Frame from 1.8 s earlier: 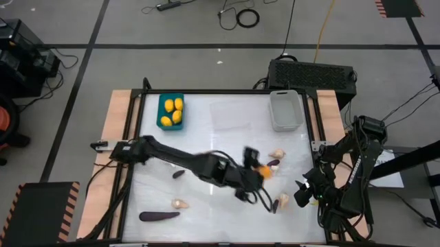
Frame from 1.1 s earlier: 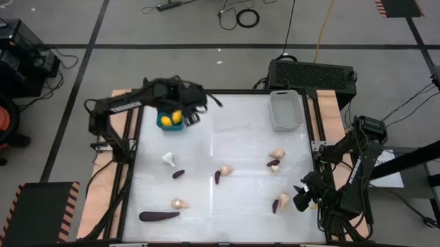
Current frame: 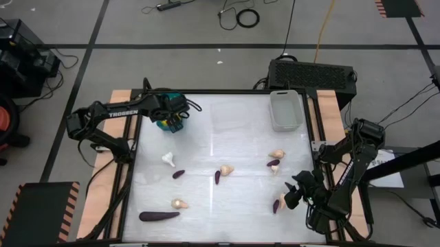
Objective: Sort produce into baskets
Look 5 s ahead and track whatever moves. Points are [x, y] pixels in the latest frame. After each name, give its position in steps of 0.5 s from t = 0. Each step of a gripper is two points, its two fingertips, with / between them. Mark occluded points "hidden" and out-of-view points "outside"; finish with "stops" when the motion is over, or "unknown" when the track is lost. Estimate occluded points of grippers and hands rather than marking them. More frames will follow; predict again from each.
robot's left gripper: [168, 109]/[173, 116] [166, 106]/[174, 116] [182, 106]/[189, 118] [195, 116]/[200, 129] [184, 113]/[192, 123] [185, 111]/[193, 121] [189, 118]/[196, 130] [182, 123]/[187, 136] [182, 117]/[186, 133] [188, 121]/[194, 136] [187, 122]/[193, 137]
robot's right gripper: [285, 182]/[291, 176] [285, 181]/[291, 176] [274, 181]/[279, 174] [258, 181]/[263, 173] [243, 181]/[247, 173] [251, 183]/[255, 175] [239, 172]/[241, 163] [226, 172]/[225, 162] [225, 178]/[222, 165] [222, 172]/[220, 162] [213, 150]/[213, 145]

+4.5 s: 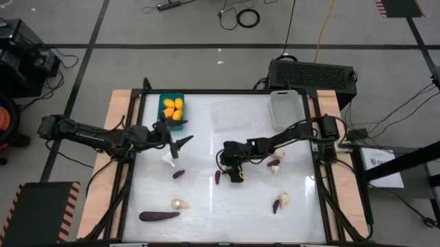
beige garlic bulb: [225, 167] hidden hidden hidden hidden [221, 117] stops
robot's left gripper: [188, 121]/[194, 136] [187, 122]/[193, 137] [190, 131]/[193, 145] [192, 137]/[194, 152] [192, 136]/[194, 151] [192, 140]/[194, 154] [192, 146]/[192, 160] stops
robot's right gripper: [222, 172]/[220, 162] [213, 150]/[213, 145] [213, 113]/[216, 107] [222, 102]/[225, 97] [227, 108]/[231, 102] [232, 113]/[238, 106] [248, 147]/[253, 138] [264, 183]/[270, 174] [275, 181]/[282, 173] [277, 168]/[285, 163] [272, 170]/[279, 165]

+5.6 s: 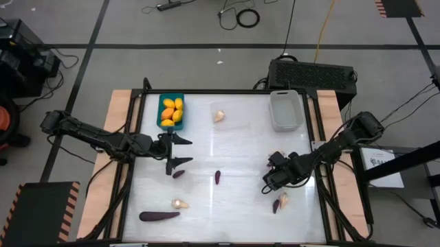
small pale garlic bulb: hidden hidden hidden [239, 121] [238, 104] [236, 104] [234, 108] [232, 113] stops
robot's right gripper: [272, 171]/[278, 167] [268, 174]/[271, 171] [240, 164]/[242, 160] [235, 121]/[238, 118] [235, 105]/[239, 102] [232, 104]/[237, 101] [231, 107]/[238, 102] [227, 138]/[230, 132] [222, 174]/[222, 164] [211, 191]/[210, 181] [187, 210]/[185, 199]

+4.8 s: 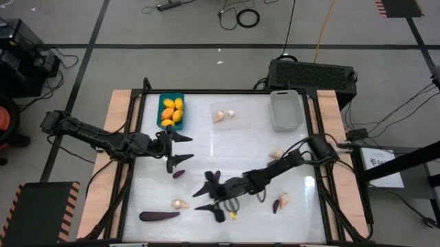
beige garlic bulb: [179, 204] [179, 204] [179, 204] [179, 204] [179, 205] [185, 188] [193, 165] hidden hidden hidden [240, 112]
robot's right gripper: [194, 208]/[192, 196] [182, 213]/[180, 202] [181, 212]/[179, 201] [182, 209]/[182, 198] [184, 206]/[184, 202] [185, 190]/[185, 189] [203, 159]/[203, 158] [221, 127]/[221, 127] [235, 110]/[235, 109] [255, 117]/[258, 112] [264, 128]/[268, 122]

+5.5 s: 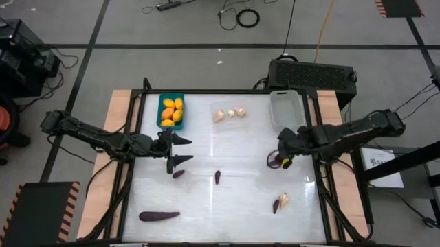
beige garlic bulb: [278, 154] [278, 154] [278, 154] [278, 154] [276, 154] [265, 149] [241, 131] [226, 118] [224, 120] stops
robot's left gripper: [192, 143]/[193, 157] [200, 143]/[201, 158] [205, 144]/[206, 159] [205, 144]/[206, 159] [205, 144]/[206, 159] [205, 144]/[206, 159] [205, 145]/[206, 160] [204, 147]/[205, 161] [202, 148]/[203, 163] [188, 149]/[193, 160] [174, 142]/[183, 150]
robot's right gripper: [281, 151]/[286, 146] [282, 160]/[286, 155] [278, 158]/[284, 151] [274, 157]/[283, 149] [274, 156]/[282, 150] [263, 154]/[267, 150] [239, 130]/[244, 125] [223, 120]/[228, 115] [222, 118]/[229, 110] [226, 148]/[230, 138] [229, 179]/[230, 167]

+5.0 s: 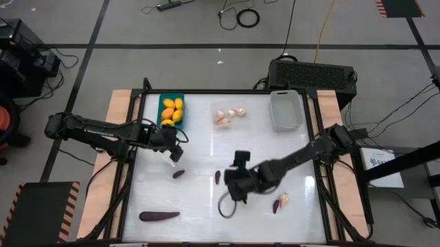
white garlic bulb: [168, 159] hidden hidden hidden hidden [206, 120] [229, 110] [231, 110] [235, 116] stops
robot's left gripper: [174, 142]/[183, 150] [164, 150]/[174, 157] [163, 153]/[173, 161] [167, 157]/[174, 164] [187, 147]/[192, 153] [207, 119]/[211, 123] [230, 107]/[236, 112] [231, 108]/[237, 113] [231, 101]/[238, 108] [224, 117]/[229, 127] [210, 156]/[213, 171]
robot's right gripper: [229, 179]/[230, 167] [235, 190]/[236, 178] [235, 191]/[237, 179] [237, 191]/[239, 179] [241, 194]/[243, 182] [247, 193]/[250, 181] [255, 195]/[259, 184] [254, 194]/[258, 183] [252, 194]/[256, 182] [262, 205]/[266, 194] [281, 195]/[290, 188]

